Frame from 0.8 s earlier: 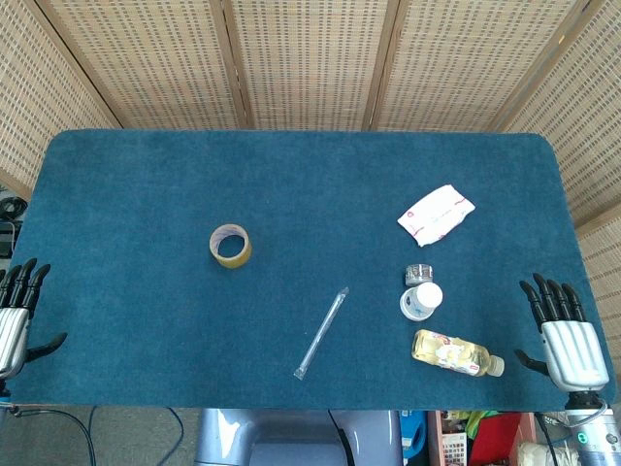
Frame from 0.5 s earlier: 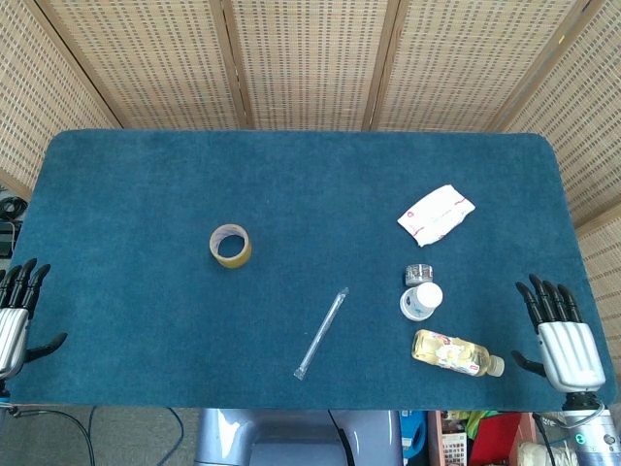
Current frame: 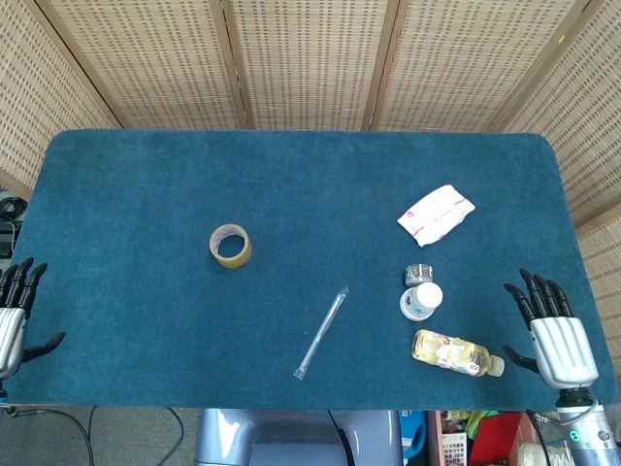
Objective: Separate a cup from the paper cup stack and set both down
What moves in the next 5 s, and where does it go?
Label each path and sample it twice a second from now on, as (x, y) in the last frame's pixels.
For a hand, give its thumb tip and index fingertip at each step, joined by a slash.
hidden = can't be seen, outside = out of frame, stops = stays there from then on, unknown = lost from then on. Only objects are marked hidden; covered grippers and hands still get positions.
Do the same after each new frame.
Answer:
white paper cup stack: (421, 301) (421, 301) (421, 301) (421, 301) (420, 300) (406, 285) (370, 267) (331, 254) (296, 242) stops
single white paper cup: (419, 303) (419, 303) (419, 303) (419, 303) (418, 302) (402, 285) (365, 266) (324, 254) (287, 242) stops
left robot hand: (64, 333)/(47, 264) (68, 334)/(52, 265) (70, 334)/(55, 265) (75, 334)/(61, 266) (78, 335)/(65, 267) (79, 334)/(66, 266) (84, 332)/(71, 265) (104, 322)/(88, 255) (139, 299)/(117, 230) (196, 274)/(186, 223) (231, 276)/(227, 236)
right robot hand: (504, 347)/(506, 284) (460, 337)/(454, 287) (434, 317)/(420, 279) (430, 316)/(419, 276) (426, 315)/(418, 282) (410, 303)/(407, 270) (374, 287)/(374, 250) (335, 274)/(338, 237) (301, 259)/(307, 223) (298, 262)/(304, 226) (299, 263)/(304, 228)

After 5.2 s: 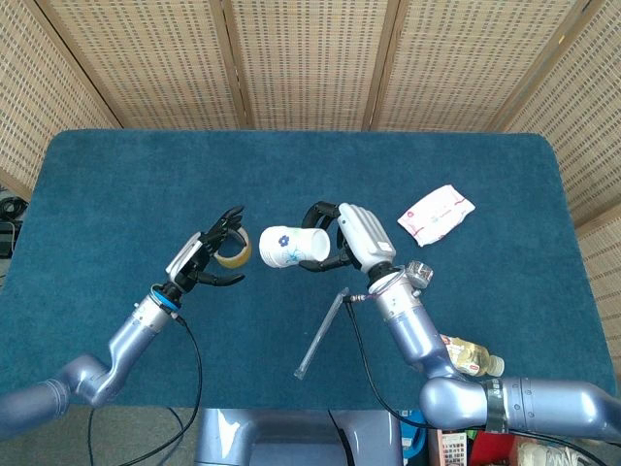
white paper cup stack: (295, 247) (300, 247) (301, 249) (303, 250) (305, 250) (307, 251) (313, 251) (335, 244) (379, 243) (416, 260) (420, 279)
single white paper cup: (287, 247) (292, 248) (294, 249) (295, 250) (297, 250) (298, 251) (293, 250) (267, 245) (228, 246) (210, 263) (197, 283)
left robot hand: (244, 277)/(244, 241) (255, 270)/(255, 248) (271, 275)/(269, 245) (279, 271)/(275, 240) (284, 269)/(279, 239) (285, 269)/(281, 239) (277, 267)/(274, 240) (253, 265)/(249, 247) (221, 268)/(216, 260) (202, 284)/(200, 257) (171, 306)/(172, 247)
right robot hand: (299, 263)/(304, 228) (304, 263)/(310, 228) (305, 264)/(310, 230) (307, 265)/(313, 231) (309, 267)/(314, 233) (312, 267)/(316, 233) (317, 267)/(322, 233) (337, 261)/(344, 228) (381, 260)/(387, 228) (419, 278)/(421, 240) (446, 297)/(445, 247)

